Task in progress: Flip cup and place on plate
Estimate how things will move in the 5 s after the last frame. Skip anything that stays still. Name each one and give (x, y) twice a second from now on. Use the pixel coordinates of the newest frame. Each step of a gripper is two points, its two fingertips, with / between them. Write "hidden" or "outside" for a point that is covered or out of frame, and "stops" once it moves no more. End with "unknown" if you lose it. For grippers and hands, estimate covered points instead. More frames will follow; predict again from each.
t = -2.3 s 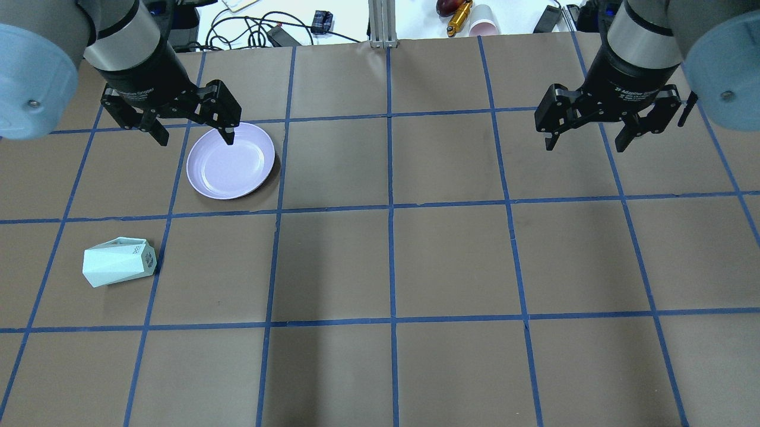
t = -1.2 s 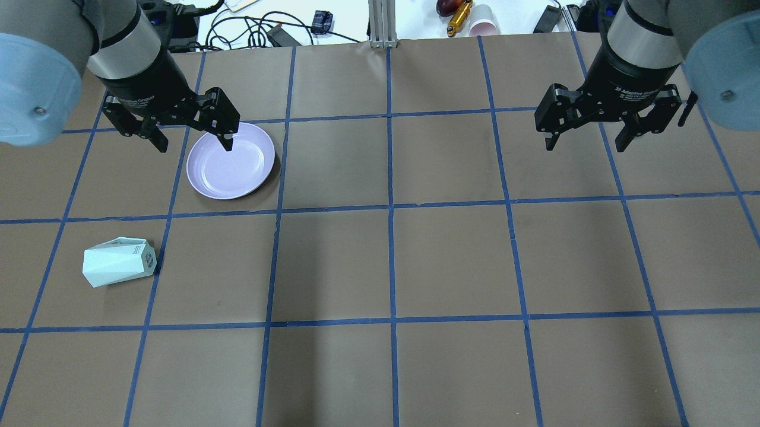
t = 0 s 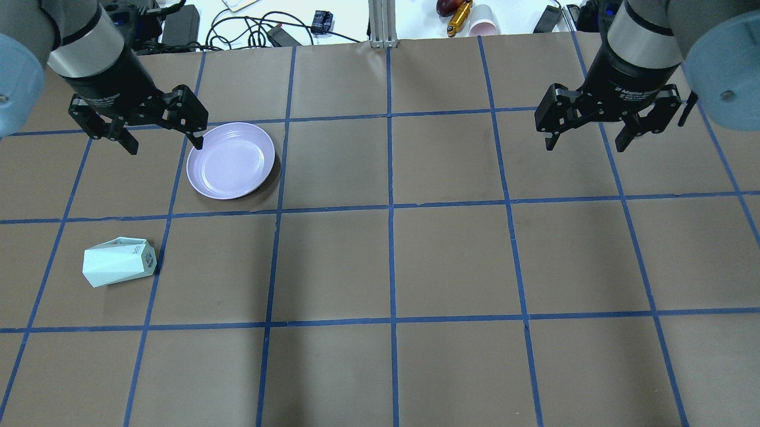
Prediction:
mint green faceted cup: (119, 262) (119, 262) (119, 262) (119, 262) (119, 262) (119, 262) (119, 262) (117, 261) (110, 256) (100, 234) (89, 200)
robot's left gripper: (138, 150)/(197, 145) (57, 158)/(110, 149) (4, 211)/(45, 200) (33, 252)/(64, 241) (63, 259)/(86, 247) (85, 260)/(104, 246) (98, 264)/(116, 248) (112, 258)/(122, 248) (111, 250)/(118, 243) (105, 225)/(108, 222) (95, 196)/(98, 194)

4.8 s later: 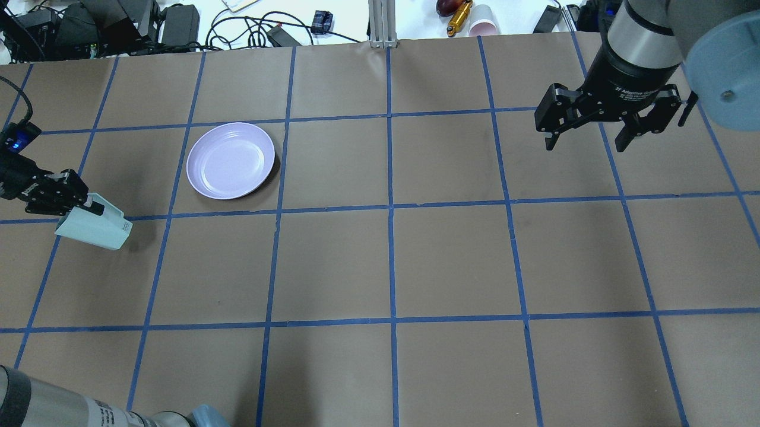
mint green faceted cup: (94, 222) (89, 172) (119, 138) (164, 145) (203, 152) (215, 159) stops
robot's left gripper: (99, 213)/(103, 210) (99, 162)/(103, 161) (136, 126)/(141, 126) (186, 128)/(191, 128) (222, 145)/(226, 145) (229, 150)/(234, 149) (224, 151)/(241, 149) (202, 137)/(244, 135) (185, 120)/(232, 117) (162, 112)/(215, 108) (157, 114)/(213, 108)

